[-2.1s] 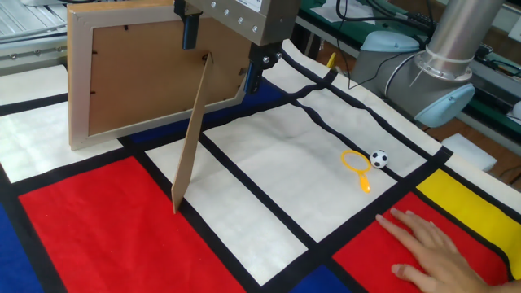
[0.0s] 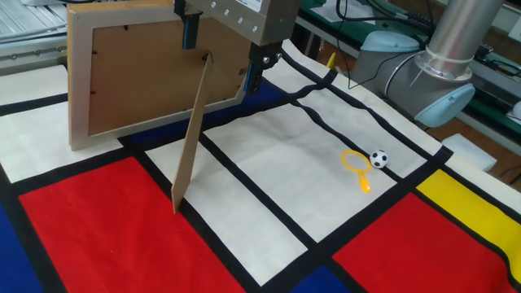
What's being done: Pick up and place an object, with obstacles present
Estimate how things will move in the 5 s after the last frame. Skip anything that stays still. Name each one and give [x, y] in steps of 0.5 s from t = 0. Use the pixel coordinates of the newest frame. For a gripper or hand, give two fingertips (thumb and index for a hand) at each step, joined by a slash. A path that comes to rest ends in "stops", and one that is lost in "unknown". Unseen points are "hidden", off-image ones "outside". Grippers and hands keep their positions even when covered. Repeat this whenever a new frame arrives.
robot gripper: [189, 47]/[250, 92] [176, 51]/[242, 96] [163, 53]/[234, 99] [146, 48]/[224, 96] [128, 43]/[214, 94] [111, 38]/[204, 91] [94, 33]/[194, 88] [82, 30]/[187, 88] [91, 40]/[192, 97] [107, 52]/[182, 93] [140, 64]/[172, 83]
hand on the left: outside outside outside outside outside outside outside [17, 146]/[25, 73] [43, 129]/[67, 83] [53, 140]/[84, 96] [26, 146]/[46, 101]

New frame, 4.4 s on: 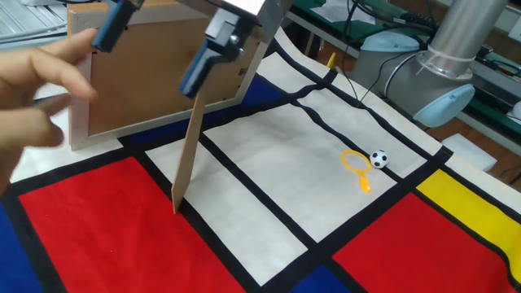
robot gripper: [102, 49]/[186, 95] [127, 63]/[165, 85] [190, 68]/[200, 72] [240, 42]/[250, 45] [231, 9]/[240, 12] outside outside outside outside outside outside
hand on the left: [59, 138]/[93, 95] [26, 146]/[46, 101] outside outside outside outside outside outside outside outside outside

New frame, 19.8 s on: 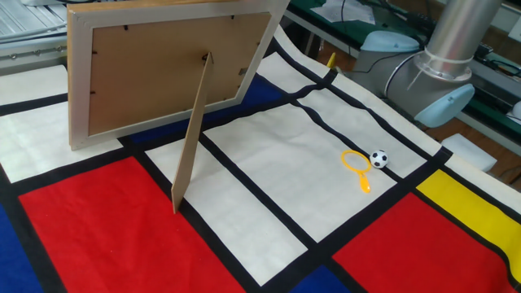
wooden cube: hidden hidden [286, 86] [274, 137] [263, 150] [251, 166] [236, 212] stops
robot gripper: outside outside [259, 84]/[310, 100] [247, 134]/[296, 151] [238, 148]/[283, 166] [225, 164]/[267, 185] [221, 156]/[288, 185] [227, 128]/[303, 157] [216, 74]/[286, 98] [190, 42]/[244, 64] [164, 58]/[192, 71]

